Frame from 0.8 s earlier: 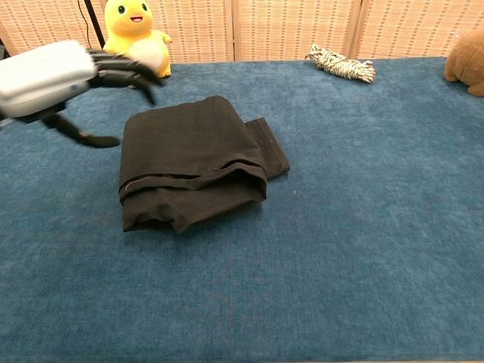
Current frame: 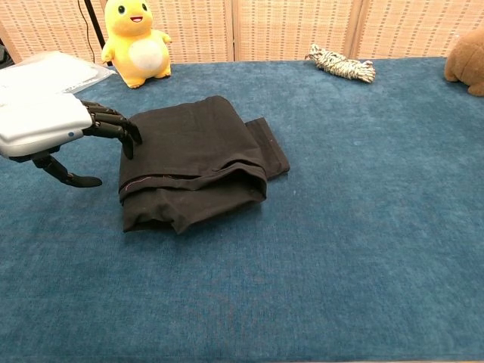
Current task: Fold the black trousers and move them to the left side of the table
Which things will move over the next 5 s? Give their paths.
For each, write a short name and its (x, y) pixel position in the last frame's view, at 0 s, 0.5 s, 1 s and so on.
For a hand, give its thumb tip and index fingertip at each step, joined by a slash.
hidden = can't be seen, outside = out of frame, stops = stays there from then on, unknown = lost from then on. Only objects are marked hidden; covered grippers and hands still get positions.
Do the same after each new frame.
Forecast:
black trousers: (195, 162) (197, 164) (196, 163) (196, 163) (196, 162) (200, 160) (204, 157) (150, 135) (57, 129) (8, 159) (8, 186)
five-fingered robot hand: (101, 182)/(130, 158) (127, 191)/(147, 174) (116, 205)/(147, 177) (119, 199)/(168, 155) (129, 190)/(190, 141) (139, 182)/(189, 152) (148, 172)/(185, 154) (98, 140)/(136, 116) (41, 119)/(77, 91) outside outside

